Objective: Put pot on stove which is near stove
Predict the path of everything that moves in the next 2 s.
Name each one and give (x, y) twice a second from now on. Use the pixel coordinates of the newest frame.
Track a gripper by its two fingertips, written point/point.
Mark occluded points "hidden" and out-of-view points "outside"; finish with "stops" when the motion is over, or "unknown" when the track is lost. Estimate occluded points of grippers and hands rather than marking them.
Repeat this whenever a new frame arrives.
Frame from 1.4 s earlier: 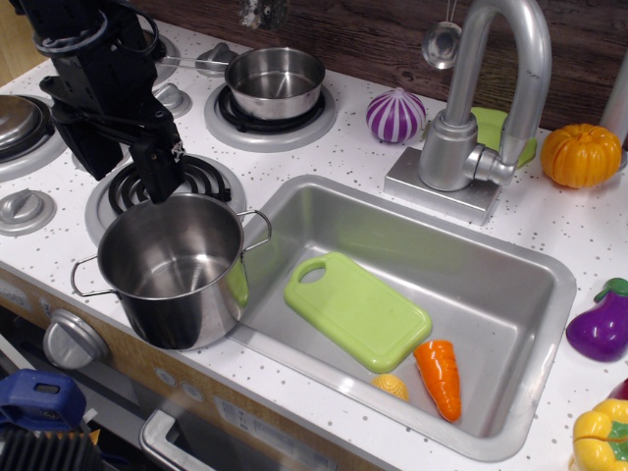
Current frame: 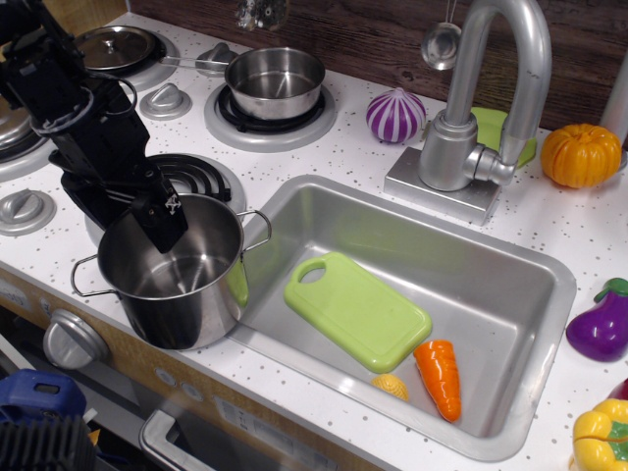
large steel pot: (174, 270) (177, 271) (181, 268) (169, 218) (162, 188)
black robot gripper: (120, 233)/(171, 246) (136, 246)/(154, 253) (136, 249)/(145, 253) (132, 195)/(141, 199) (129, 162)/(138, 166)

